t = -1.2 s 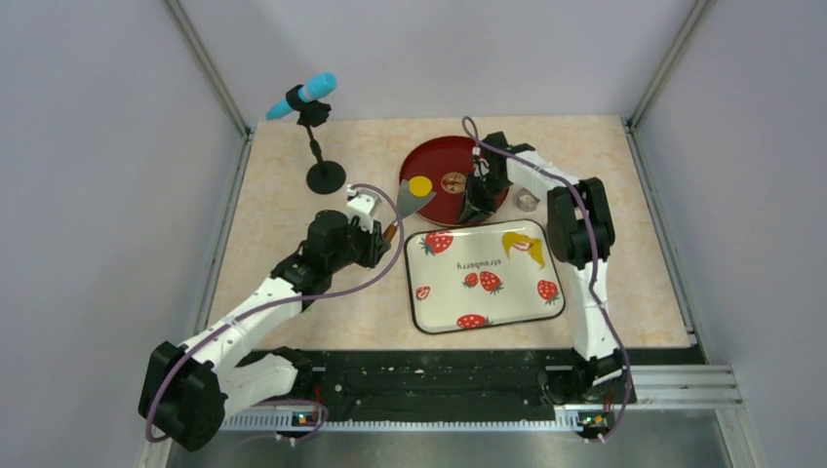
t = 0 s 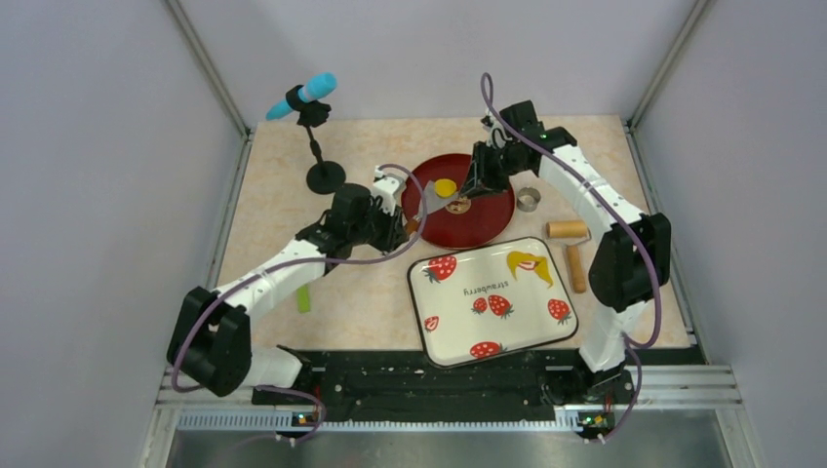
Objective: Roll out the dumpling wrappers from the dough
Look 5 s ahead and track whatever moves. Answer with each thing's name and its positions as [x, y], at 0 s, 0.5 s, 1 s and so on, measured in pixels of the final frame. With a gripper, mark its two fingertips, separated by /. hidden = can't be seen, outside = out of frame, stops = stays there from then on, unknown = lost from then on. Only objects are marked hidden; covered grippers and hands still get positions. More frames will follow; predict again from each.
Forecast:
metal scraper with wooden handle: [423, 215] [430, 216] [435, 219] [431, 215] [430, 209] [423, 204] [405, 211] [387, 216] [370, 231] [357, 245] [360, 255]
round yellow dough wrapper: [445, 187] hidden hidden hidden hidden hidden hidden [457, 202] stops
robot's left gripper: [401, 232]/[408, 236] [415, 228]/[422, 232] [419, 227]/[425, 231] [414, 226]/[421, 230] [415, 219]/[421, 224] [406, 212]/[413, 217] [386, 216]/[394, 220] [370, 234]/[379, 236] [349, 251]/[357, 249] [353, 264]/[361, 262] [352, 262]/[361, 260]
robot's right gripper: [460, 195]/[465, 197] [450, 193]/[453, 194] [448, 204]/[452, 206] [450, 209]/[453, 210] [449, 206]/[452, 207] [448, 208]/[452, 209] [441, 208]/[459, 214] [466, 209]/[498, 215] [496, 242]/[530, 248] [497, 247]/[531, 254] [497, 248]/[532, 255]

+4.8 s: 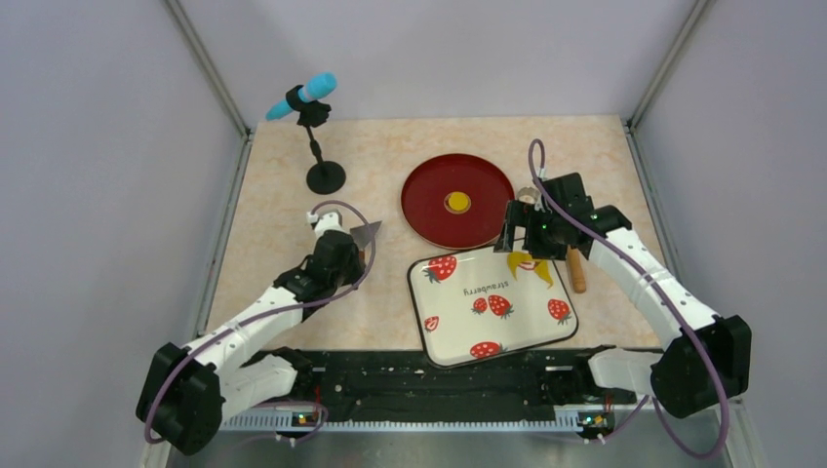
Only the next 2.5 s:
robot's left gripper: [353, 265]/[361, 262] [338, 264]/[368, 253] [323, 251]/[348, 235] [286, 233]/[320, 223] [292, 233]/[325, 226] [289, 219]/[323, 216]
robot's right gripper: [497, 248]/[531, 255] [498, 249]/[532, 255] [519, 240]/[552, 250] [540, 235]/[576, 242] [556, 229]/[592, 236] [557, 226]/[592, 231]

